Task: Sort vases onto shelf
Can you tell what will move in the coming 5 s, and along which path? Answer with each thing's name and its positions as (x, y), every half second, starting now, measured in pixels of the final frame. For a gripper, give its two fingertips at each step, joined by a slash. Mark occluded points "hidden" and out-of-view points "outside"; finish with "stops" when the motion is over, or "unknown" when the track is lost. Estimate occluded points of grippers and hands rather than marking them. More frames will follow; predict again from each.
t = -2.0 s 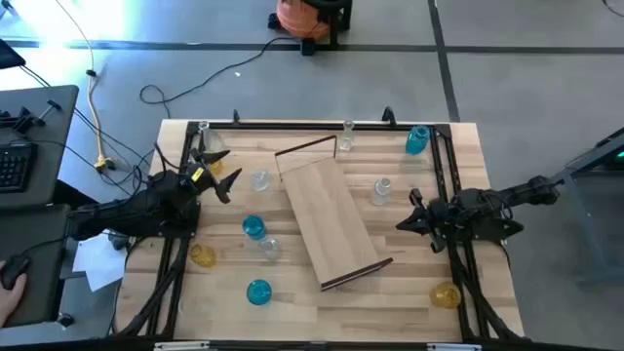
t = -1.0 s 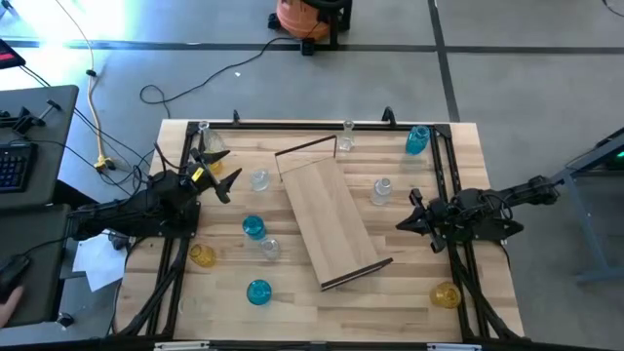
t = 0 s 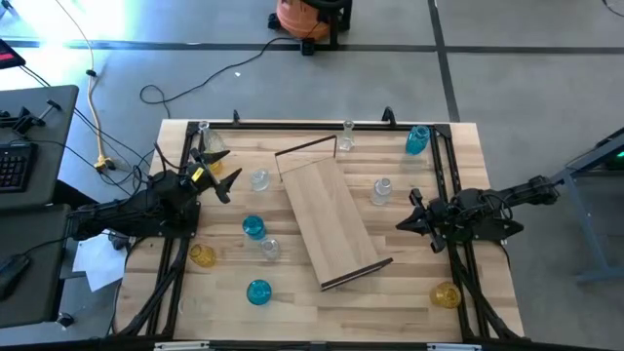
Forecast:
robot's right gripper: (396, 228)/(396, 228) (396, 228)/(396, 228) (396, 228)/(396, 228) (396, 227)/(396, 227) (396, 220)/(396, 220) (406, 209)/(406, 209) (389, 198)/(389, 198) (390, 151)/(390, 151) (395, 137)/(395, 137) (405, 127)/(406, 125) (403, 131)/(412, 125)

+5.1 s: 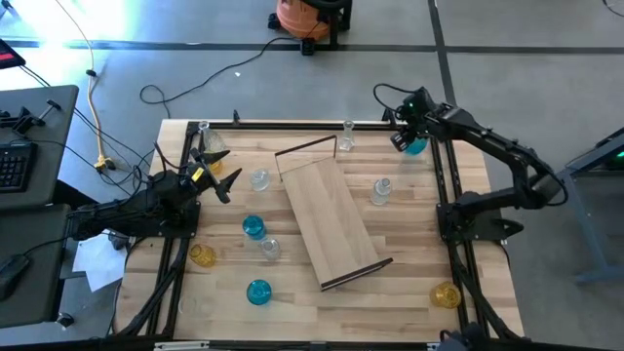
teal glass vase: (417, 139) (417, 139) (417, 139) (417, 139) (417, 140) (417, 140) (416, 142) (416, 142) (414, 146) (405, 142) (382, 146)
robot's right gripper: (403, 132)/(412, 126) (404, 131)/(413, 124) (415, 122)/(425, 116) (411, 132)/(421, 126) (410, 137)/(421, 130) (411, 144)/(421, 137) (409, 142)/(418, 136) (414, 140)/(415, 139) (414, 144)/(415, 143) (404, 138)/(404, 138) (390, 130)/(390, 130)

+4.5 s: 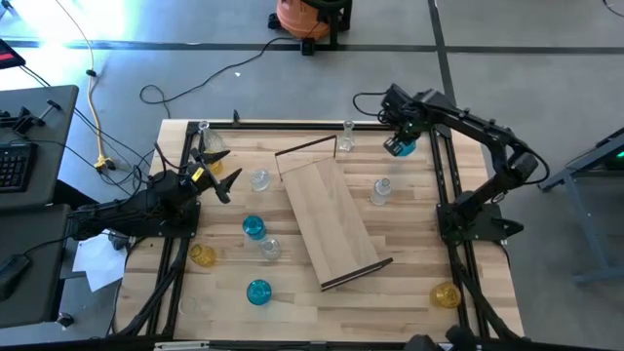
teal glass vase: (405, 142) (382, 146) (360, 150) (362, 181) (364, 212) (364, 234) (363, 242) (361, 245) stops
robot's left gripper: (231, 152)/(242, 169) (231, 152)/(242, 169) (231, 152)/(242, 169) (231, 152)/(242, 169) (231, 152)/(242, 169) (231, 152)/(242, 169) (231, 152)/(242, 169) (231, 152)/(242, 169) (231, 152)/(242, 169) (235, 157)/(243, 174) (239, 163)/(245, 183)
robot's right gripper: (404, 138)/(404, 138) (390, 130)/(390, 130) (367, 150)/(368, 149) (360, 190)/(360, 189) (367, 218)/(367, 218) (369, 231)/(370, 231) (368, 236)/(369, 236) stops

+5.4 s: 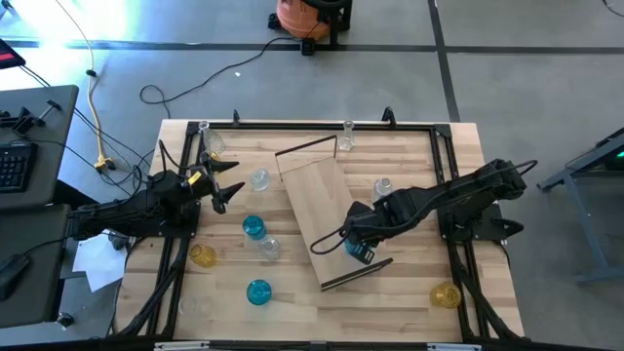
robot's left gripper: (240, 164)/(245, 183) (239, 164)/(245, 182) (243, 173)/(243, 179) (259, 190)/(259, 190) (297, 206)/(297, 206) (327, 237)/(327, 237) (342, 242)/(342, 242) (344, 247)/(344, 247) (349, 250)/(349, 251) (349, 251)/(349, 251) (353, 255)/(353, 255)

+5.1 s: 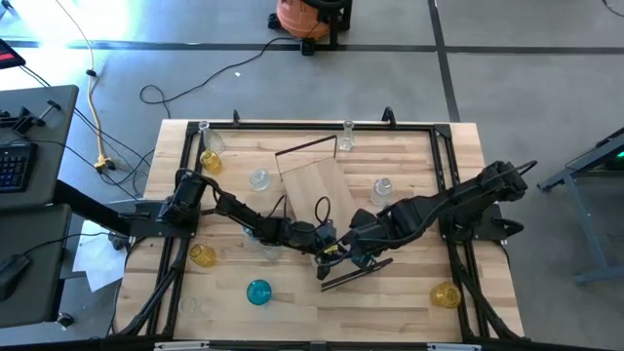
robot's left gripper: (353, 255)/(353, 255) (353, 256)/(353, 256) (352, 258)/(352, 258) (351, 250)/(351, 250) (352, 246)/(352, 246) (352, 245)/(352, 245) (352, 245)/(352, 245) (352, 232)/(352, 232) (356, 228)/(356, 228) (359, 237)/(359, 237) (360, 242)/(360, 242)
robot's right gripper: (366, 245)/(367, 244) (362, 253)/(364, 250) (363, 255)/(365, 252) (366, 254)/(368, 251) (364, 254)/(366, 251) (363, 256)/(367, 250) (362, 250)/(366, 244) (365, 233)/(368, 229) (373, 217)/(373, 217) (372, 212)/(372, 212) (372, 211)/(372, 211)

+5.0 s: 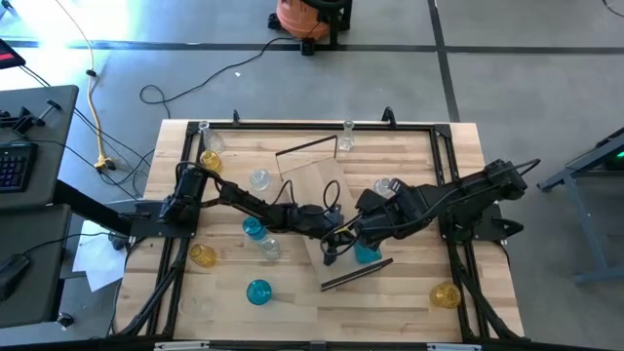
robot's left gripper: (360, 242)/(360, 242) (362, 244)/(362, 245) (362, 245)/(362, 246) (363, 235)/(363, 235) (362, 207)/(362, 207) (321, 174)/(321, 174) (254, 158)/(254, 158) (243, 167)/(243, 167) (243, 162)/(243, 162) stops
robot's right gripper: (372, 211)/(372, 211) (372, 211)/(372, 211) (372, 211)/(372, 211) (371, 211)/(371, 211) (372, 208)/(372, 208) (375, 195)/(375, 195) (366, 163)/(366, 163) (361, 139)/(361, 139) (364, 127)/(364, 127) (355, 122)/(355, 122) (349, 122)/(349, 122)

